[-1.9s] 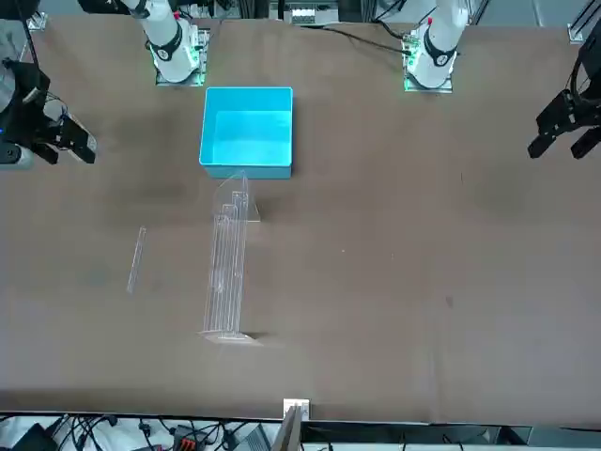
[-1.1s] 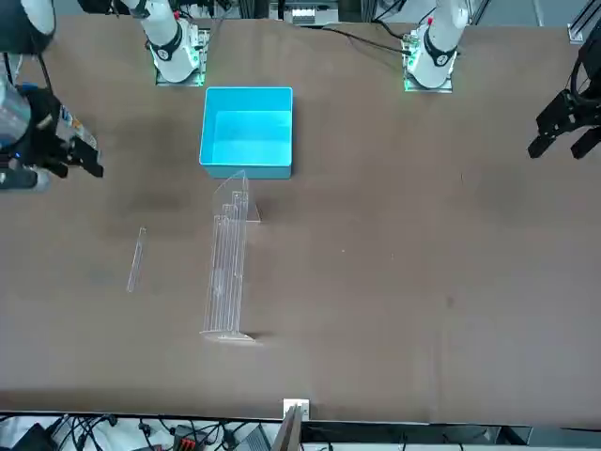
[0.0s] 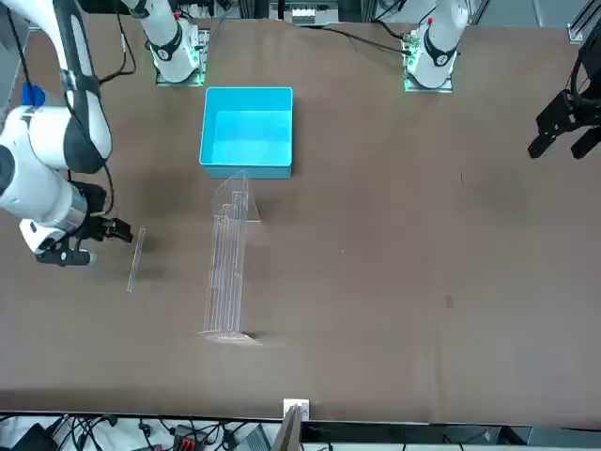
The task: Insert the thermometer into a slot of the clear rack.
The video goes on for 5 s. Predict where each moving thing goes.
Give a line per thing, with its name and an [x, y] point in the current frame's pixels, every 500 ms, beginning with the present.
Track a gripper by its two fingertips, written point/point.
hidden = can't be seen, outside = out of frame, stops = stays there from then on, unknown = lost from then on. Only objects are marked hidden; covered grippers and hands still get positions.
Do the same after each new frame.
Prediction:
left gripper: [131, 239]/[101, 239] [135, 245]/[110, 245] [139, 252]/[118, 251] [143, 258]/[127, 257] [145, 260]/[129, 259] [147, 262]/[131, 261] [148, 263]/[133, 262] [149, 263]/[135, 262] stops

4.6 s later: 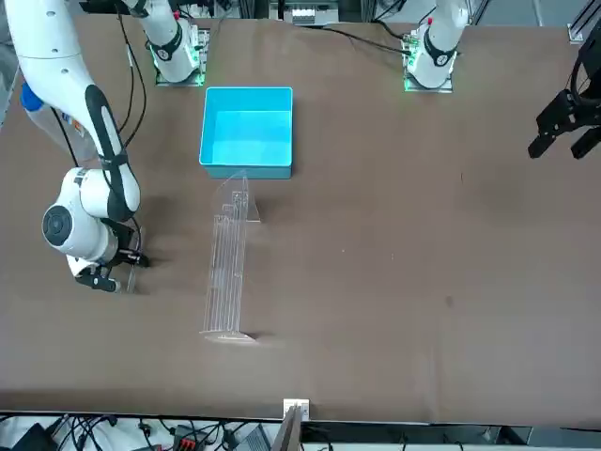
clear glass thermometer: [136, 259] [138, 259] [141, 261] [150, 260] [159, 258] [172, 256] [191, 255] [203, 255] [211, 257] [215, 258] [217, 259]
left gripper: [149, 263]/[137, 262] [146, 263]/[139, 262] [148, 264]/[142, 263] [157, 263]/[150, 262] [166, 262]/[159, 261] [178, 261]/[171, 259] [197, 259]/[190, 257] [210, 259]/[202, 258] [218, 260]/[210, 259] [223, 262]/[215, 261] [224, 263]/[216, 262]

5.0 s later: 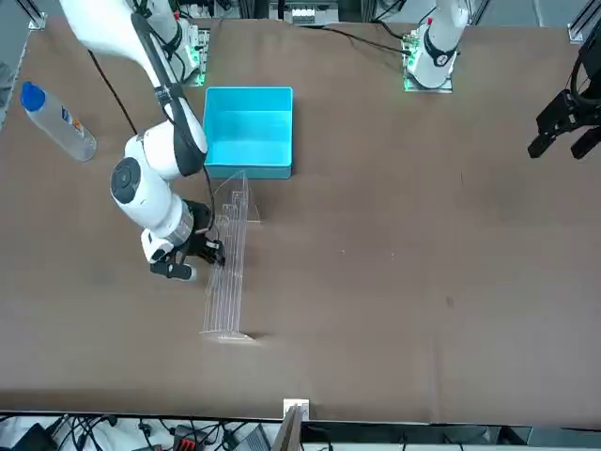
left gripper: [224, 263]/[216, 262] [224, 264]/[217, 263] [224, 264]/[216, 263] [222, 265]/[210, 263] [220, 265]/[205, 262] [208, 263]/[187, 260] [162, 252]/[133, 251] [121, 232]/[88, 233] [97, 204]/[63, 206] [86, 175]/[50, 177] [80, 161]/[43, 163]

